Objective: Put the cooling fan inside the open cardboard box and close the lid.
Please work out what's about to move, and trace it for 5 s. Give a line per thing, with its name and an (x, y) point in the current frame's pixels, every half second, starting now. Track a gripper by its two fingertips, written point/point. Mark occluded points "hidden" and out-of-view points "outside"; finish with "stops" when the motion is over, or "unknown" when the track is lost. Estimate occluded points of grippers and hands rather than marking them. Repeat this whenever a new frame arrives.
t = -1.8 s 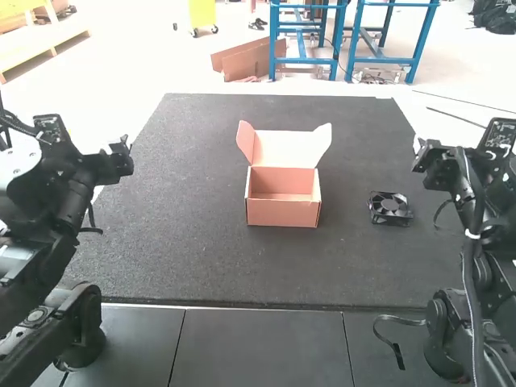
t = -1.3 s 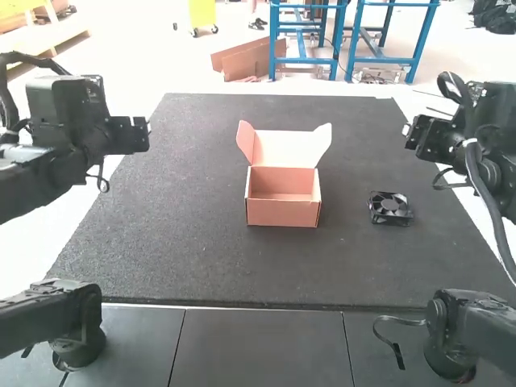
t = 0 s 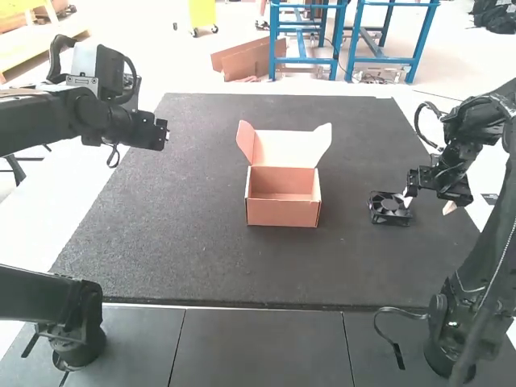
black cooling fan: (390, 208) (390, 208) (392, 207) (391, 193) (367, 137) (310, 140) (285, 163) (281, 179) (282, 196) stops
robot's left gripper: (124, 128)/(166, 131) (124, 128)/(166, 131) (124, 128)/(166, 131) (124, 127)/(166, 131) (124, 127)/(166, 130) (124, 130)/(166, 135) (119, 126)/(163, 130) (119, 128)/(162, 133) (121, 123)/(164, 127) (164, 136)/(202, 142) (184, 125)/(218, 130)
robot's right gripper: (408, 204)/(443, 210) (406, 205)/(440, 210) (411, 212)/(419, 213) (413, 198)/(413, 198) (385, 132)/(385, 132) (332, 142)/(332, 142) (301, 168)/(301, 168) (298, 177)/(298, 177) (280, 168)/(309, 173) (313, 110)/(344, 116) (311, 118)/(341, 121)

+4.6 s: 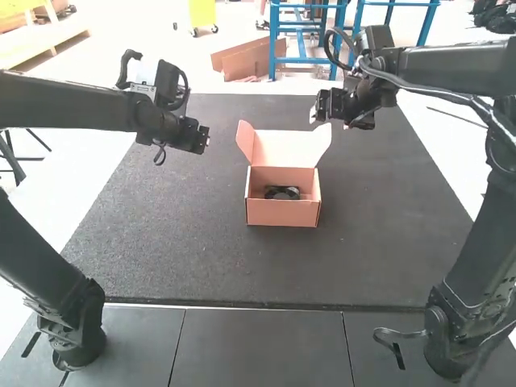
robot's left gripper: (170, 132)/(207, 138) (187, 124)/(221, 129) (205, 113)/(238, 116) (213, 115)/(246, 118) (218, 118)/(251, 119) (220, 119)/(252, 120) (220, 119)/(252, 121) (219, 125)/(252, 127) (222, 131)/(254, 132) (224, 135)/(256, 135) (224, 138)/(256, 139)
robot's right gripper: (313, 119)/(344, 123) (313, 118)/(343, 122) (314, 122)/(342, 126) (311, 122)/(335, 127) (315, 124)/(329, 128) (324, 123)/(326, 123) (325, 123)/(325, 123) (326, 125)/(326, 125) (323, 126)/(323, 126) (322, 134)/(322, 134) (319, 146)/(319, 146)

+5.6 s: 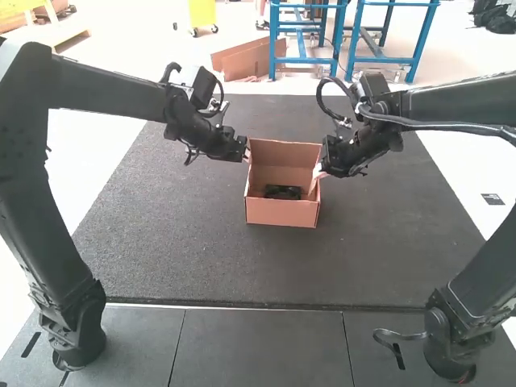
cardboard box with lid: (283, 182) (283, 192) stops
robot's left gripper: (219, 154)/(251, 154) (210, 154)/(243, 155) (240, 128)/(273, 130) (252, 164)/(285, 165) (250, 183)/(282, 186) (203, 72)/(240, 73) (147, 94)/(191, 99) (125, 151)/(168, 156) (98, 171)/(142, 165) (100, 173)/(146, 172) (101, 174)/(147, 175)
robot's right gripper: (316, 174)/(316, 174) (309, 186)/(329, 188) (339, 134)/(374, 139) (361, 162)/(397, 167) (357, 160)/(392, 166) (359, 113)/(394, 119) (381, 117)/(422, 119) (388, 168)/(431, 170) (395, 182)/(440, 182) (392, 188)/(437, 186) (392, 188)/(436, 186)

